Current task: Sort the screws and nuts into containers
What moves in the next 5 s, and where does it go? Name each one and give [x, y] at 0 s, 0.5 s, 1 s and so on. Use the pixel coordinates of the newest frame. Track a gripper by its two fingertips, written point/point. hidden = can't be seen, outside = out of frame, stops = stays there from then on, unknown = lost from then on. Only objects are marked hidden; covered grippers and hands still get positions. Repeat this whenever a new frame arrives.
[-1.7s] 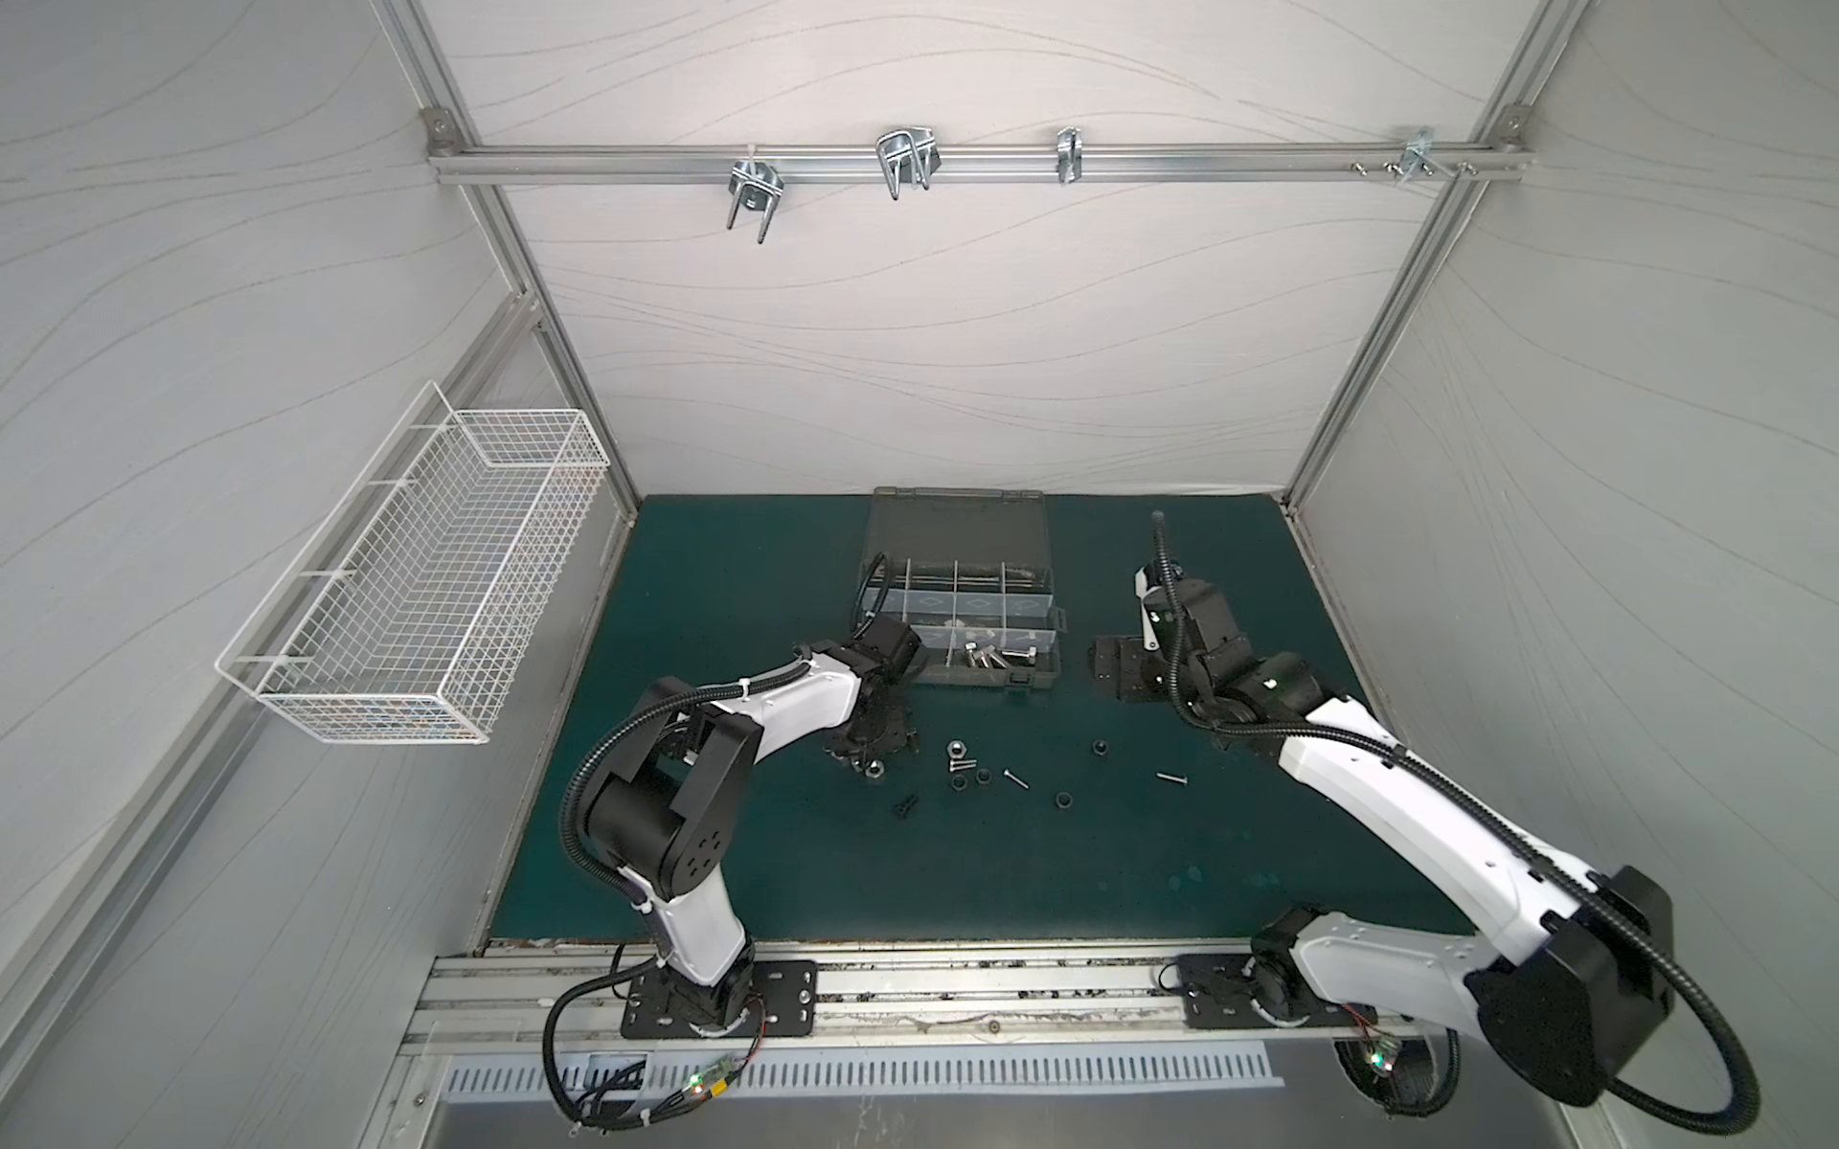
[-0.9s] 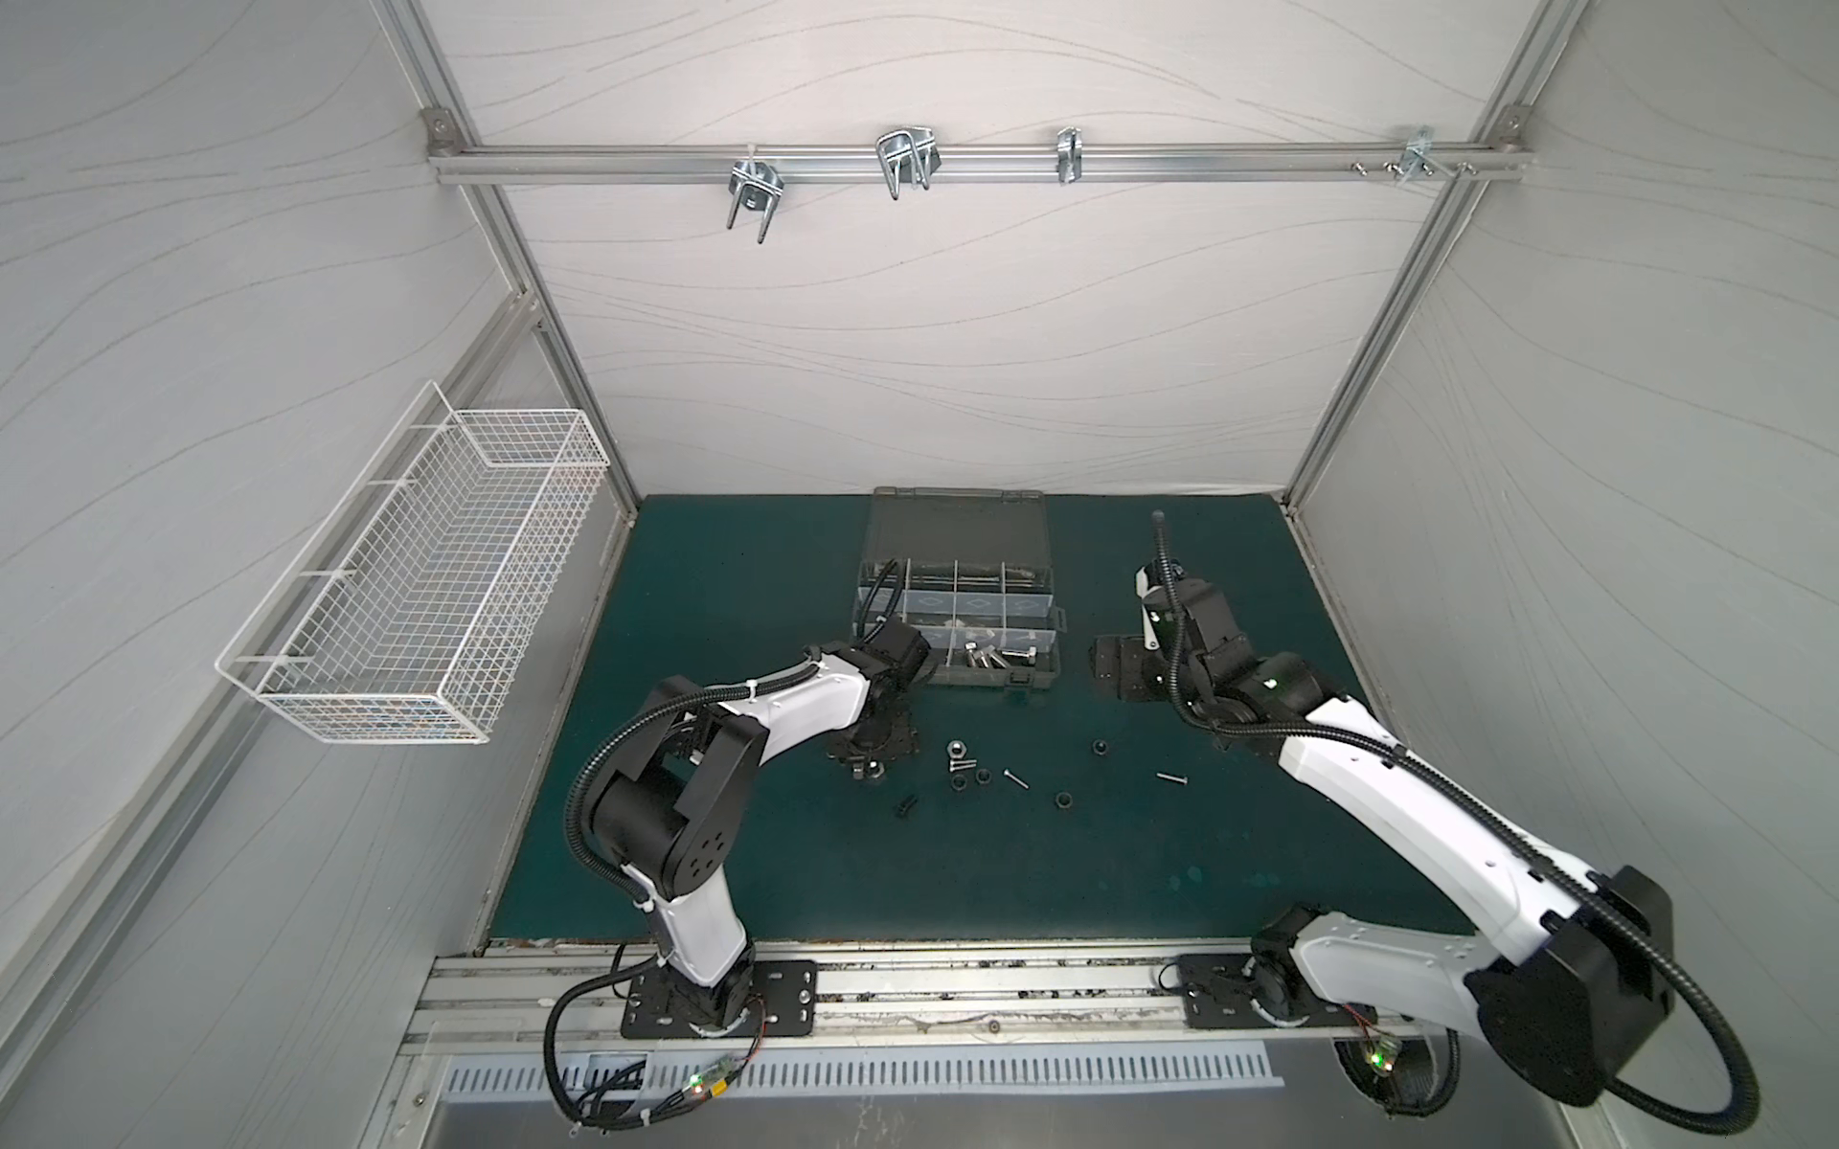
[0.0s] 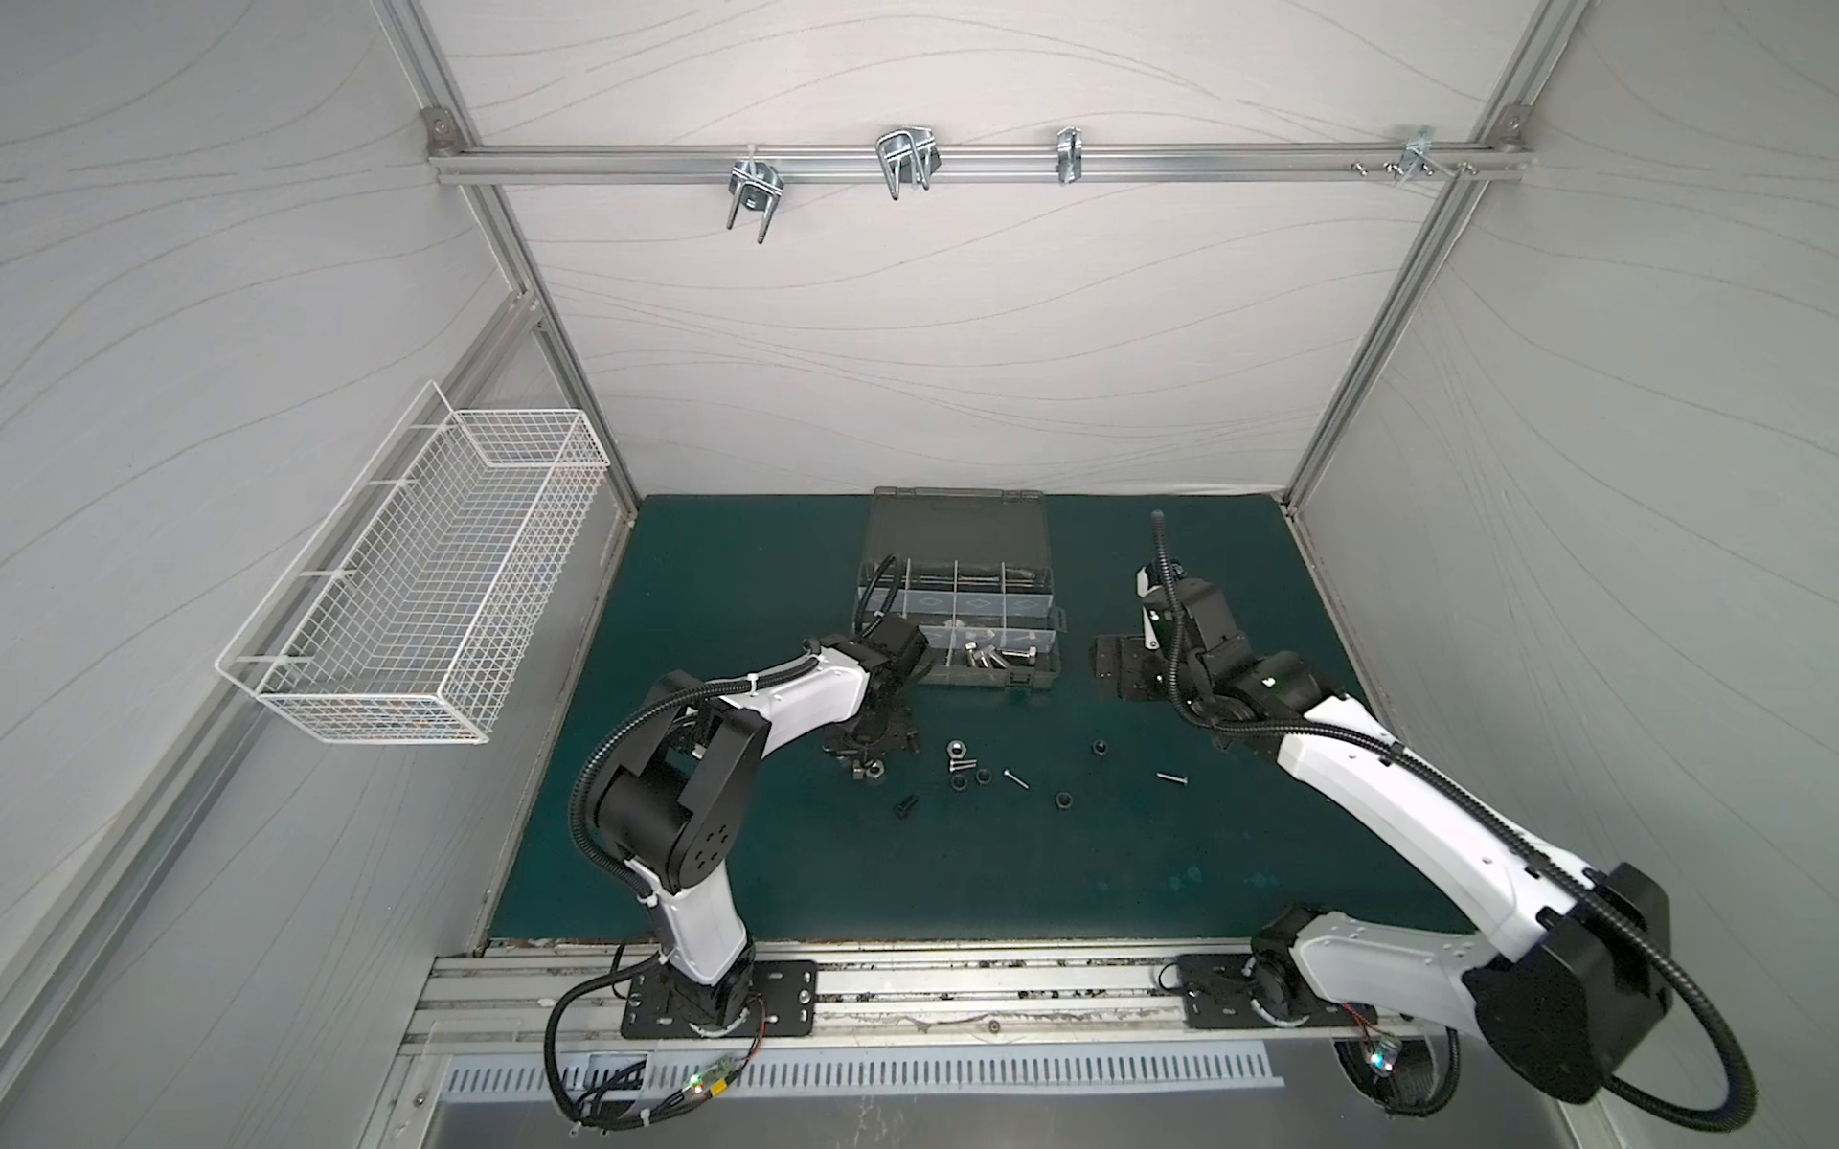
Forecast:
left gripper: [859, 738]/[871, 744] [883, 659]/[895, 663] [911, 643]/[922, 646] [910, 645]/[926, 649] [902, 646]/[922, 652] [859, 704]/[879, 712] [871, 715]/[891, 724] [879, 710]/[899, 718] stops

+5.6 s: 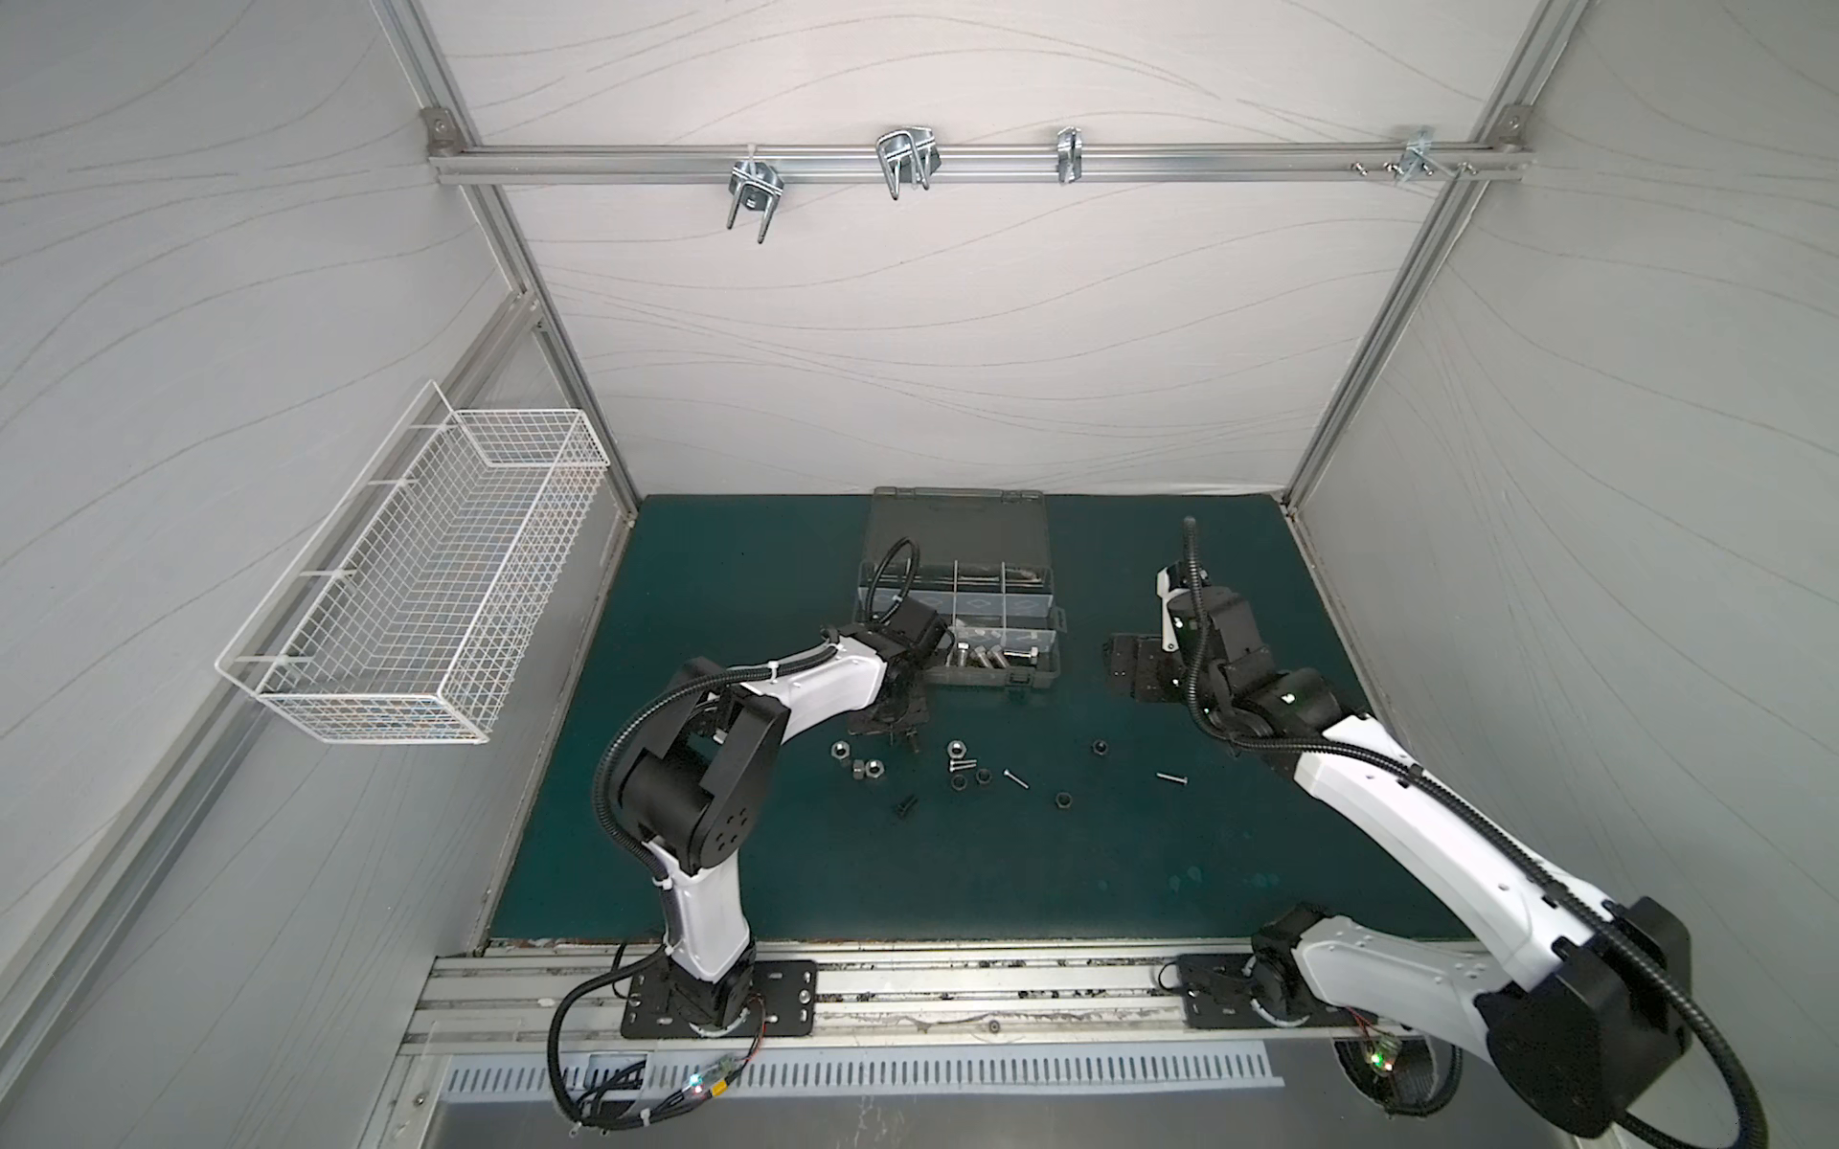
left gripper: [885, 710]/[897, 715] [889, 682]/[901, 687] [908, 649]/[919, 652] [906, 649]/[924, 654] [882, 667]/[902, 674] [876, 713]/[896, 722] [891, 736]/[911, 745] [899, 738]/[919, 747] [905, 738]/[919, 744] [905, 738]/[917, 744] [891, 695]/[902, 699]

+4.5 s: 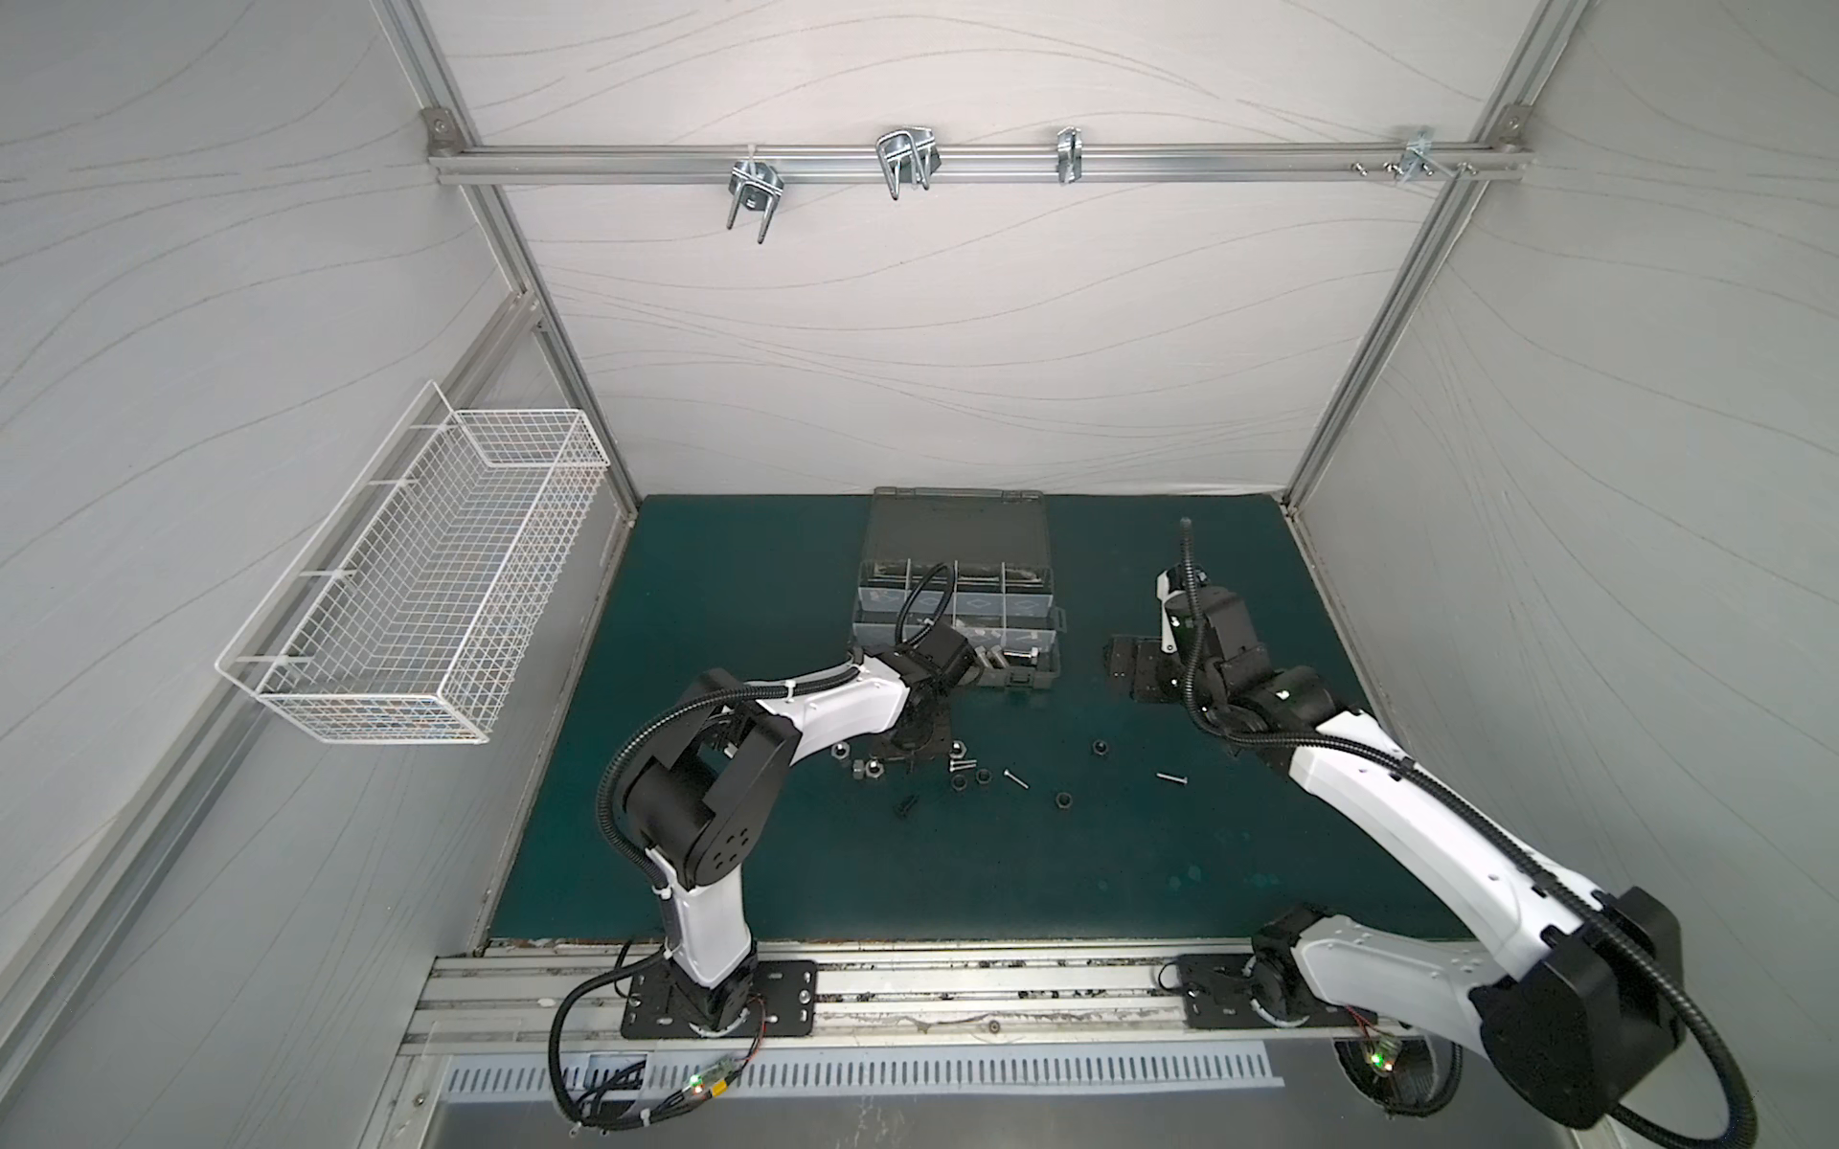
left gripper: [905, 738]/[917, 744] [891, 695]/[902, 699] [876, 652]/[888, 655] [875, 651]/[887, 654] [873, 654]/[887, 657] [865, 651]/[886, 654] [860, 679]/[880, 683] [870, 753]/[890, 762] [882, 796]/[902, 804] stops

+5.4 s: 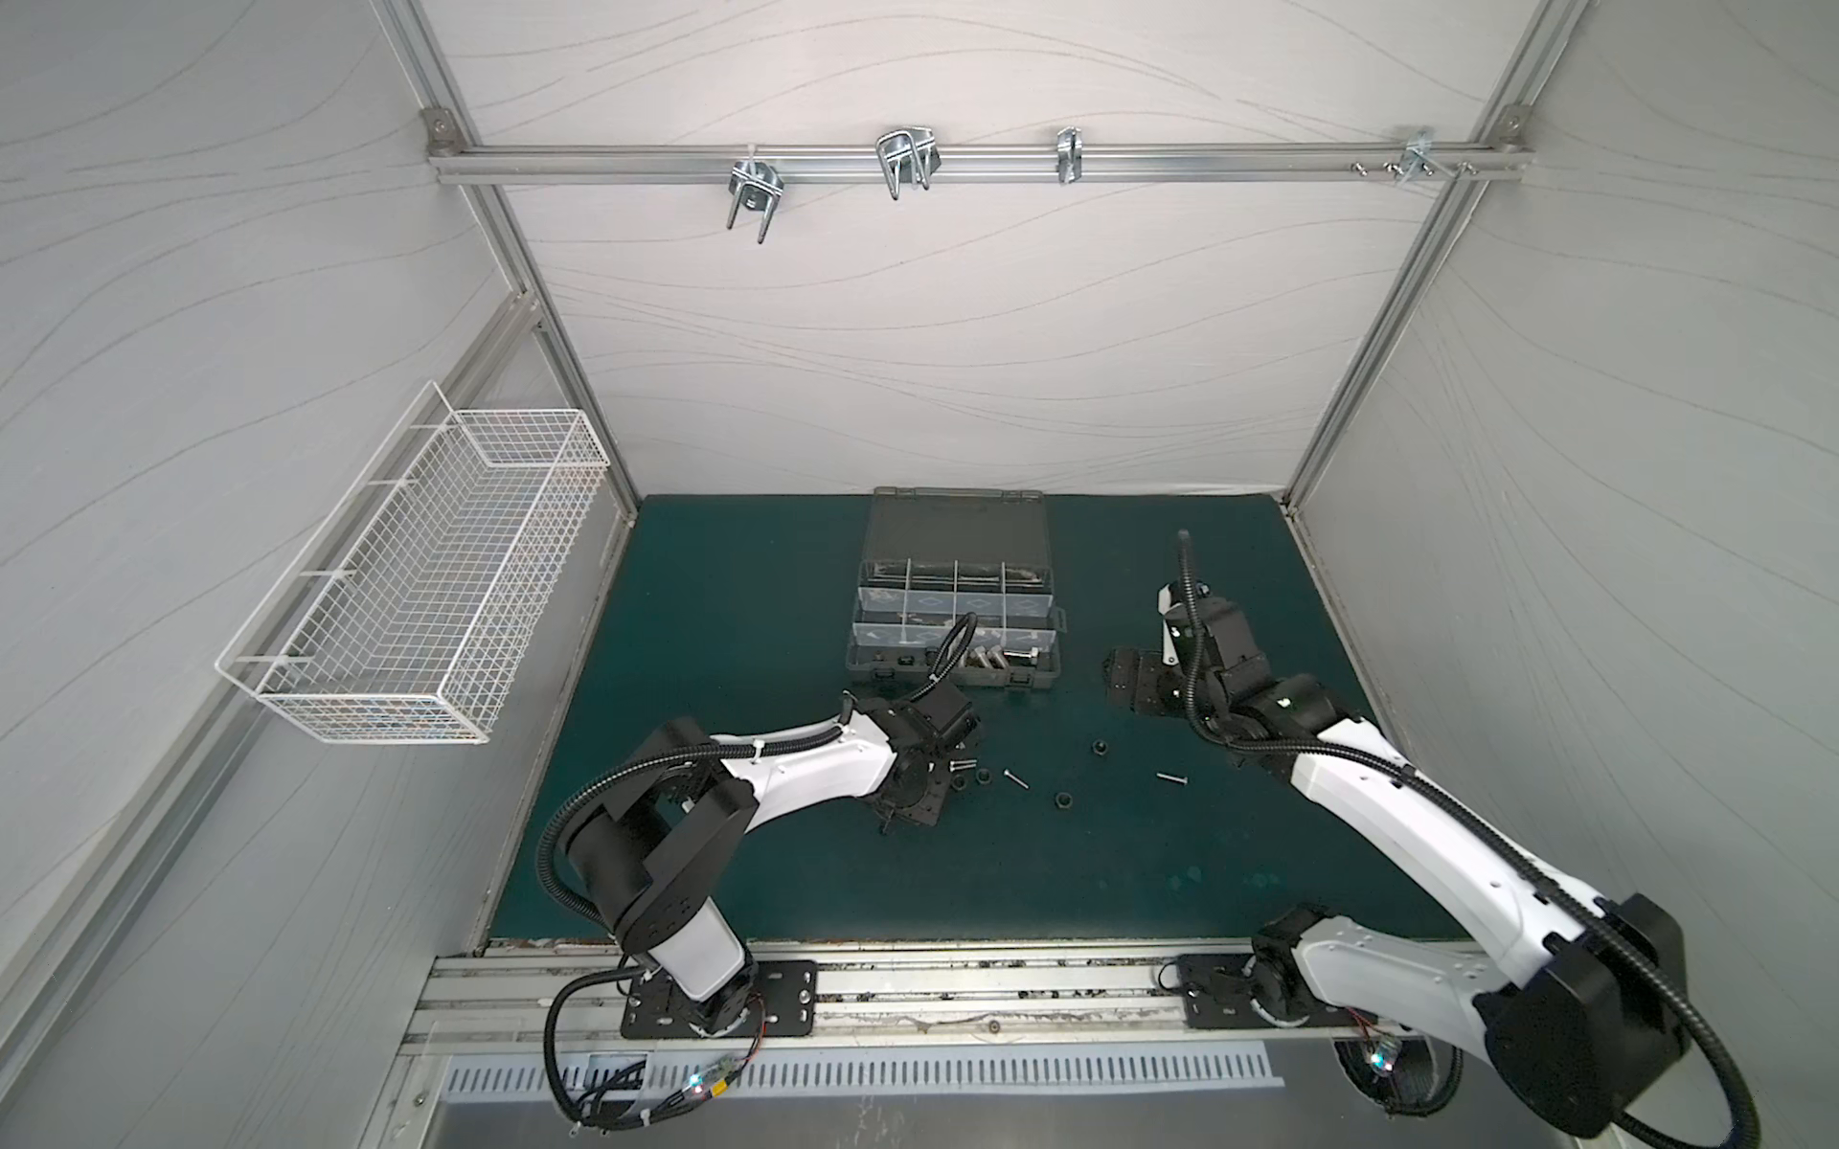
left gripper: [897, 804]/[911, 810] [897, 804]/[908, 810] [885, 757]/[897, 762] [874, 710]/[885, 714] [865, 670]/[877, 673] [868, 662]/[881, 666] [864, 659]/[884, 665] [842, 664]/[862, 669] [787, 732]/[808, 738] [741, 781]/[762, 787] [724, 776]/[744, 778]
right gripper: [1175, 715]/[1195, 712] [1175, 715]/[1195, 712] [1173, 715]/[1193, 712] [1171, 715]/[1191, 712] [1168, 715]/[1189, 712] [1161, 716]/[1182, 713] [1151, 719]/[1171, 716] [1146, 721]/[1167, 718] [1138, 738]/[1158, 735] [1112, 753]/[1132, 747] [1100, 753]/[1121, 747]

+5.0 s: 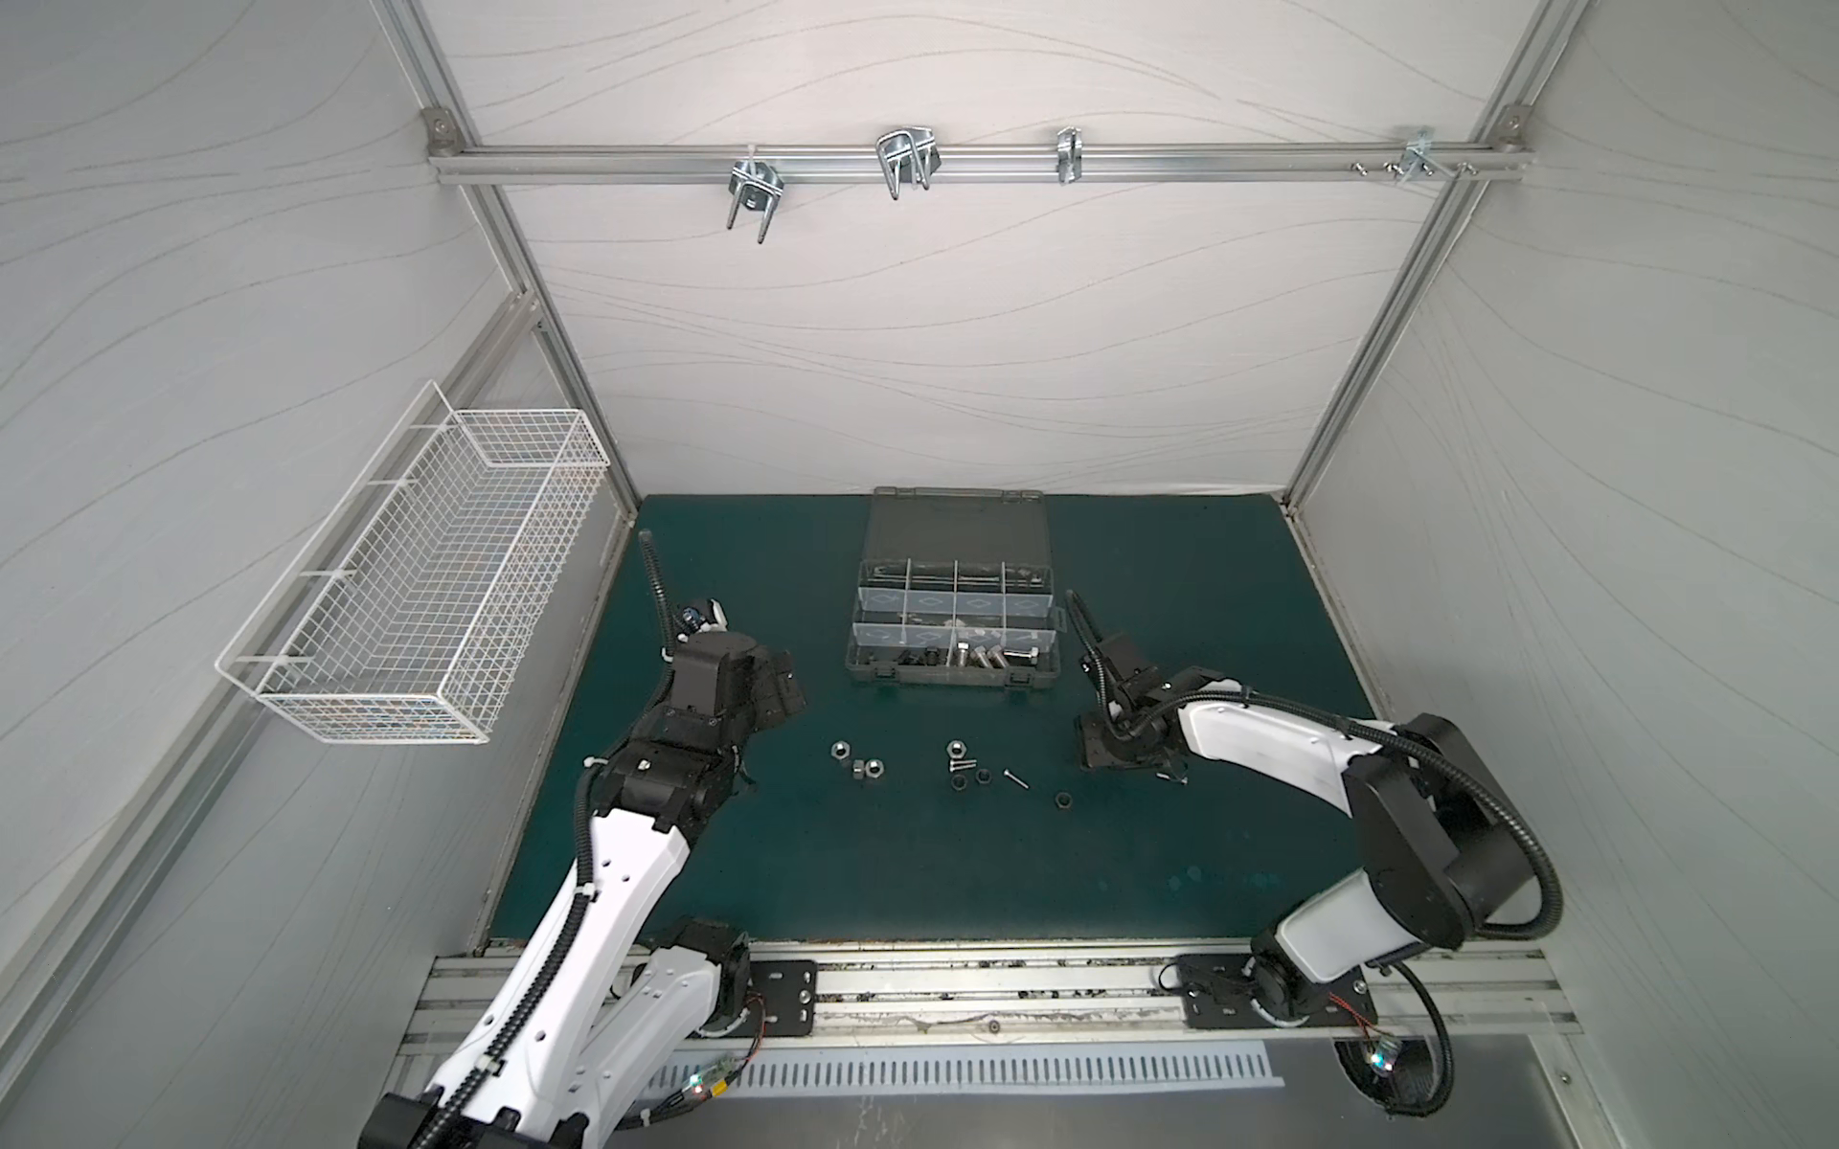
right gripper: [1100, 753]/[1121, 747] [1095, 750]/[1112, 744] [1095, 750]/[1106, 744] [1078, 689]/[1089, 685] [1060, 629]/[1072, 626] [1026, 615]/[1037, 612] [1026, 618]/[1046, 612] [1079, 669]/[1099, 662] [1092, 753]/[1112, 744] [1078, 781]/[1096, 773] [1060, 801]/[1077, 793]

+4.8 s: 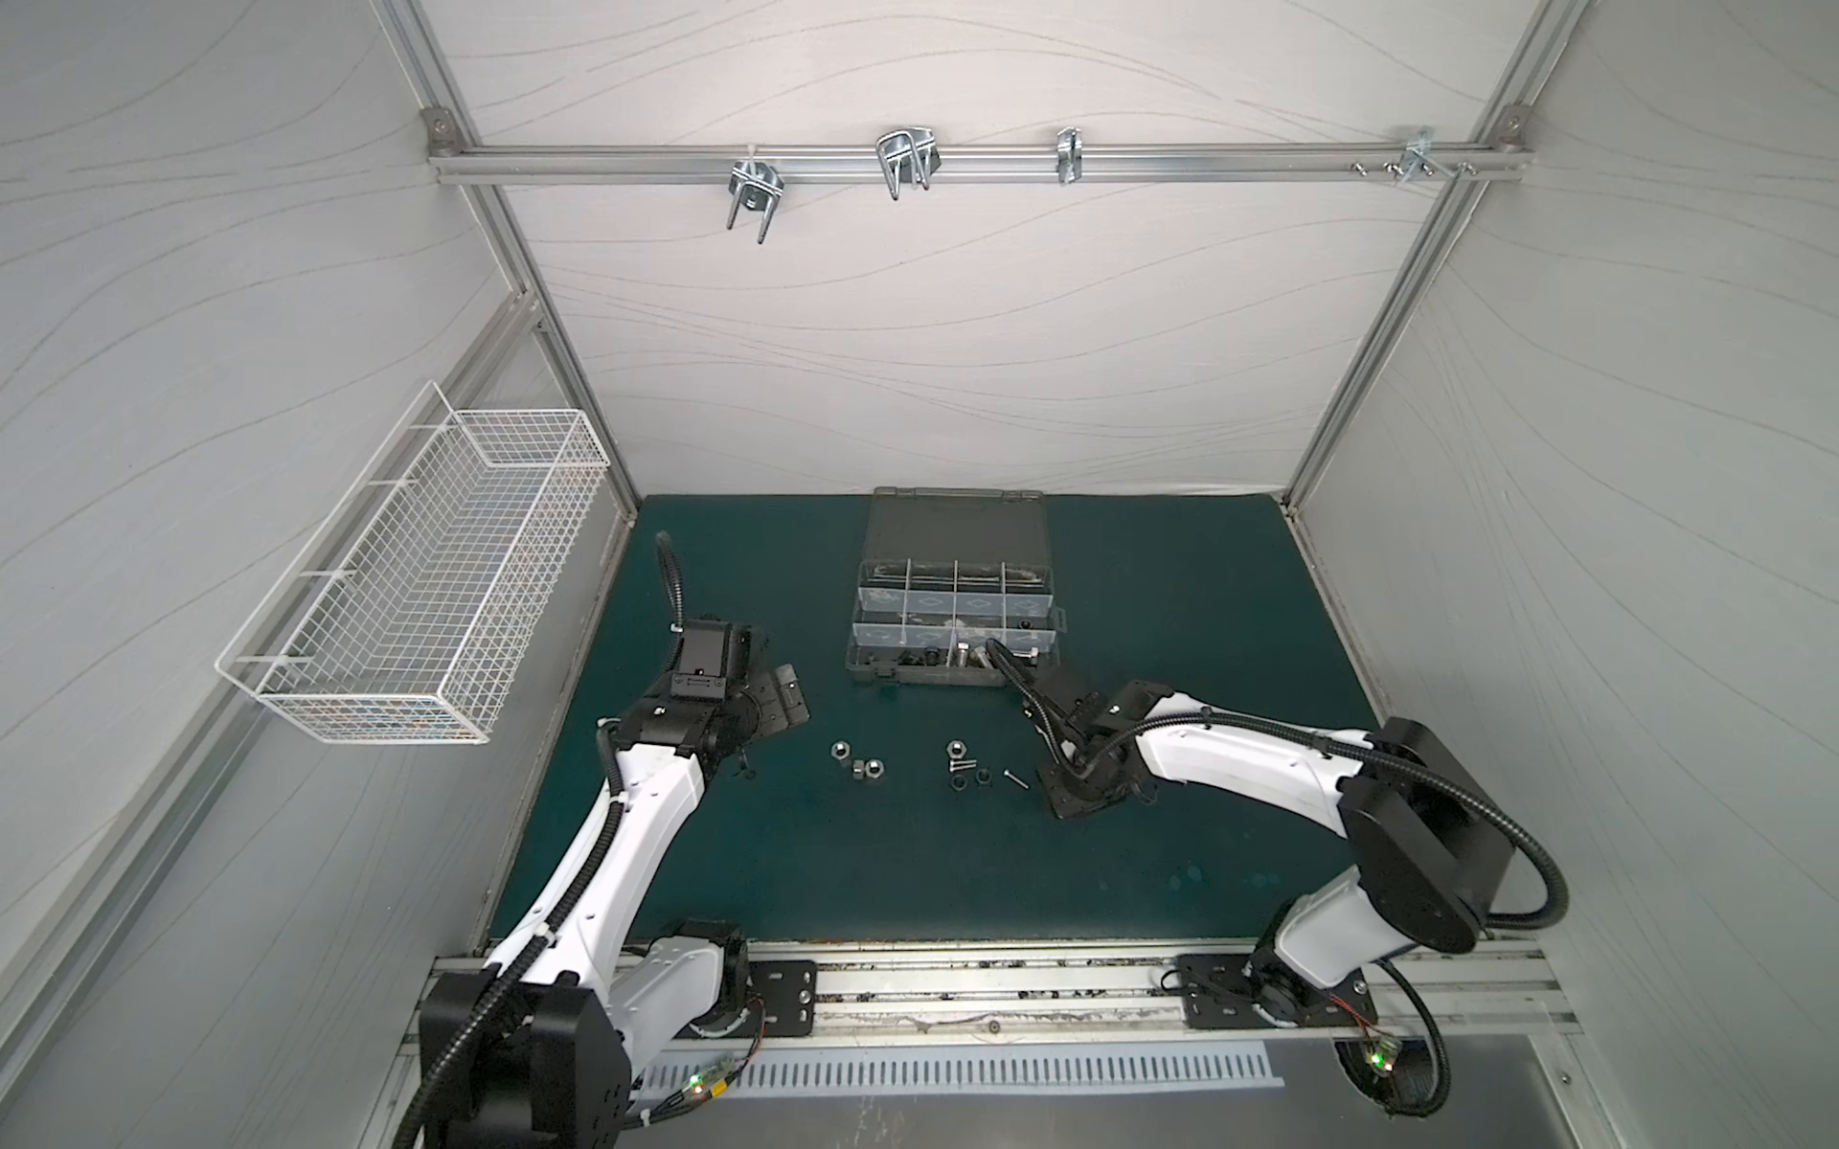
right gripper: [1069, 799]/[1086, 790] [1057, 801]/[1072, 793] [1057, 801]/[1069, 796] [1083, 712]/[1095, 707] [1054, 618]/[1066, 612] [1038, 614]/[1051, 609] [1029, 613]/[1045, 607] [1043, 618]/[1063, 612] [1031, 687]/[1049, 678] [1006, 738]/[1023, 727] [988, 770]/[1006, 758]

